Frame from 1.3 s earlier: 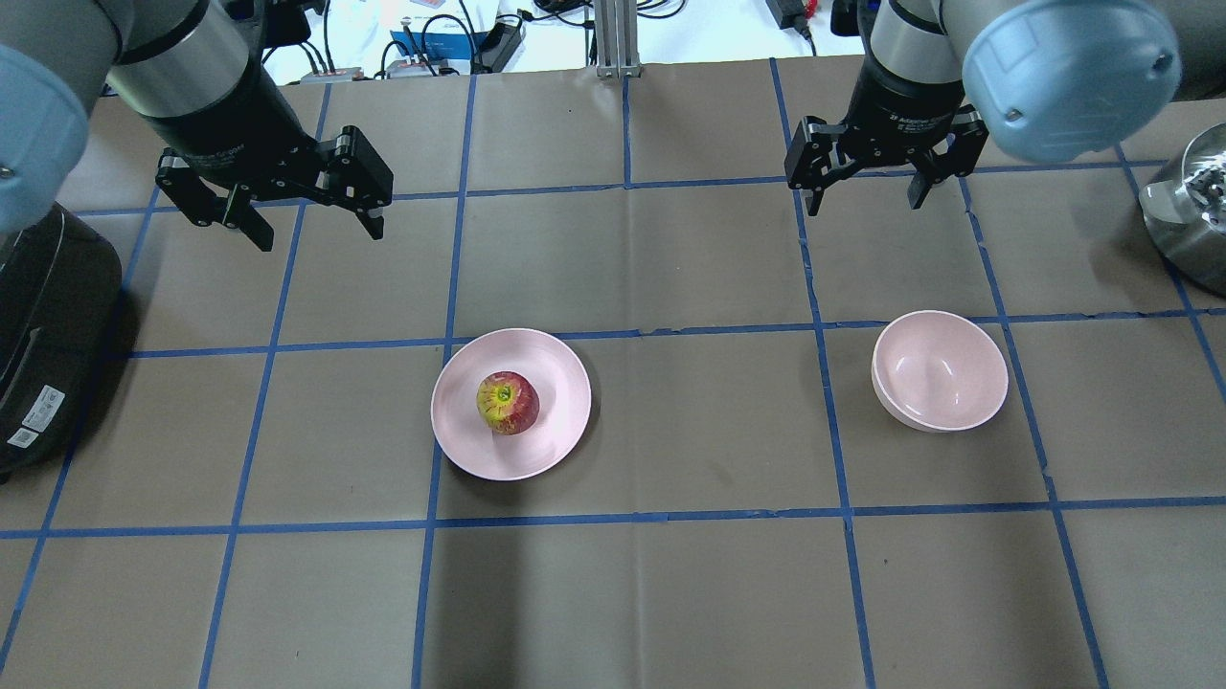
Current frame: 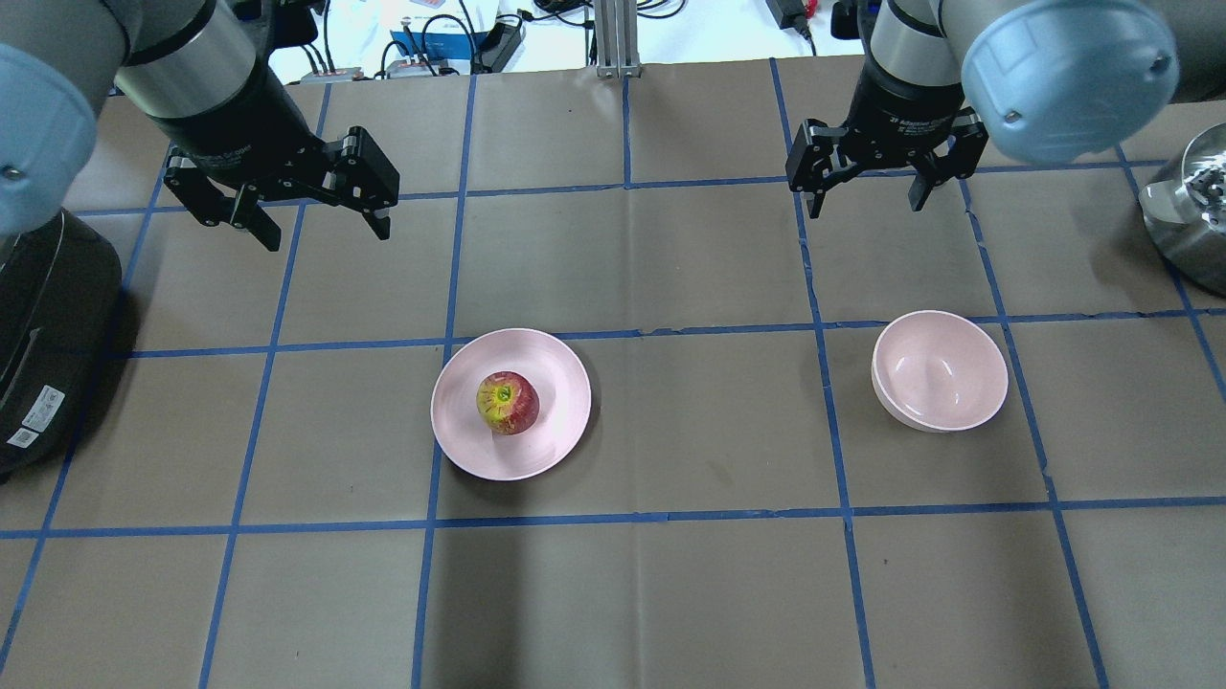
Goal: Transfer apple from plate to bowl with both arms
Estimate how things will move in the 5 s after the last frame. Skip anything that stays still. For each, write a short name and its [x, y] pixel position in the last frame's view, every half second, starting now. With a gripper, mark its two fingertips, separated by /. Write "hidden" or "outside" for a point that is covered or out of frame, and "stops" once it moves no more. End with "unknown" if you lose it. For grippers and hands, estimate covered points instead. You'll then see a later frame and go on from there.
red-yellow apple: [508, 402] [508, 402] [508, 402] [508, 402] [508, 402] [504, 377] [494, 313] [496, 296] [500, 290] [506, 290] [549, 299]
pink bowl: [939, 371] [939, 371] [939, 371] [939, 371] [939, 371] [893, 340] [786, 332] [756, 343] [746, 359] [738, 366] [736, 366]
robot's left gripper: [285, 245]/[384, 234] [364, 308]/[451, 303] [448, 373]/[523, 369] [472, 393]/[544, 390] [479, 406]/[545, 406] [479, 382]/[534, 383] [462, 311]/[527, 312] [464, 287]/[531, 285] [466, 287]/[533, 284] [471, 294]/[538, 289] [512, 305]/[577, 296]
robot's right gripper: [815, 211]/[908, 205] [823, 224]/[914, 216] [927, 283]/[1012, 274] [956, 342]/[1032, 332] [971, 366]/[1014, 361] [948, 347]/[952, 347] [833, 341]/[836, 342] [785, 358]/[789, 359] [791, 370]/[795, 371] [781, 370]/[805, 377] [802, 280]/[870, 296]

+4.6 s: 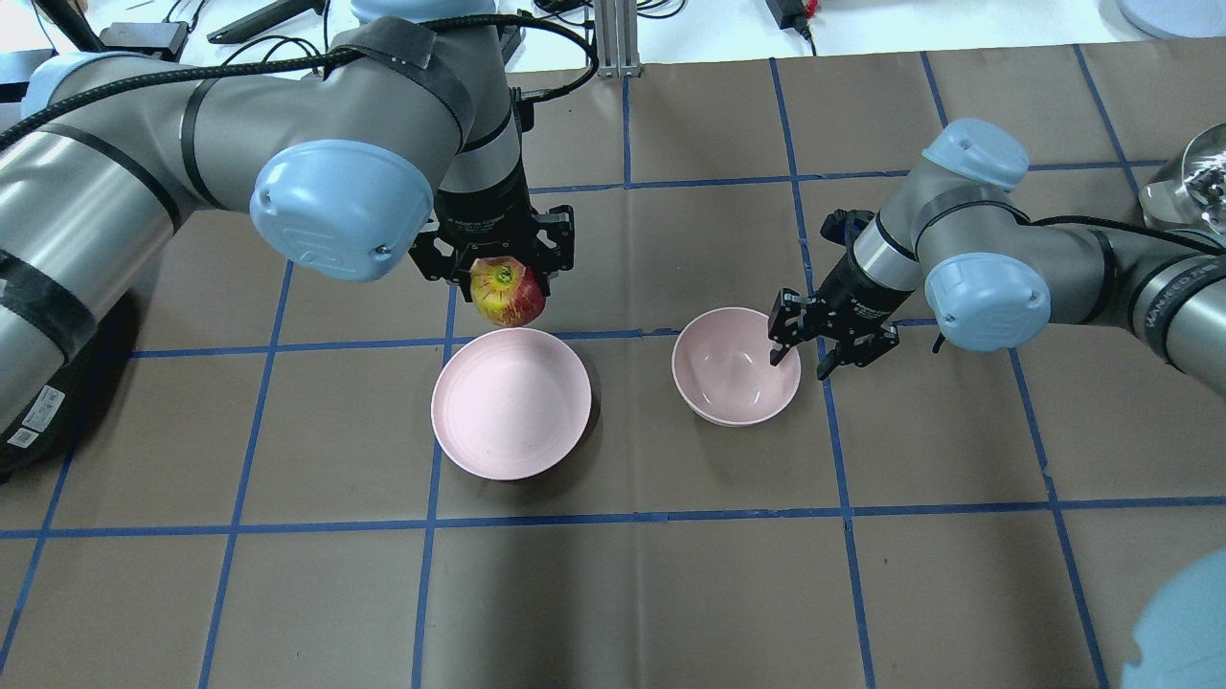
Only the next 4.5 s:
red-yellow apple: [508, 291] [570, 305] [654, 331] [737, 357] [731, 374] stops
robot's left gripper: [475, 296]/[542, 290] [547, 311]/[610, 299] [659, 332]/[713, 313] [717, 369]/[768, 344] [709, 385]/[763, 359] [689, 359]/[761, 332] [533, 279]/[621, 265] [346, 243]/[446, 235] [297, 228]/[401, 220] [293, 234]/[398, 227]
robot's right gripper: [778, 360]/[814, 371] [825, 235]/[901, 250] [919, 174]/[1012, 179] [926, 198]/[1018, 200] [943, 203]/[1037, 203] [942, 203]/[1037, 204] [885, 195]/[975, 199] [810, 186]/[900, 192] [808, 156]/[902, 164] [815, 153]/[912, 161]

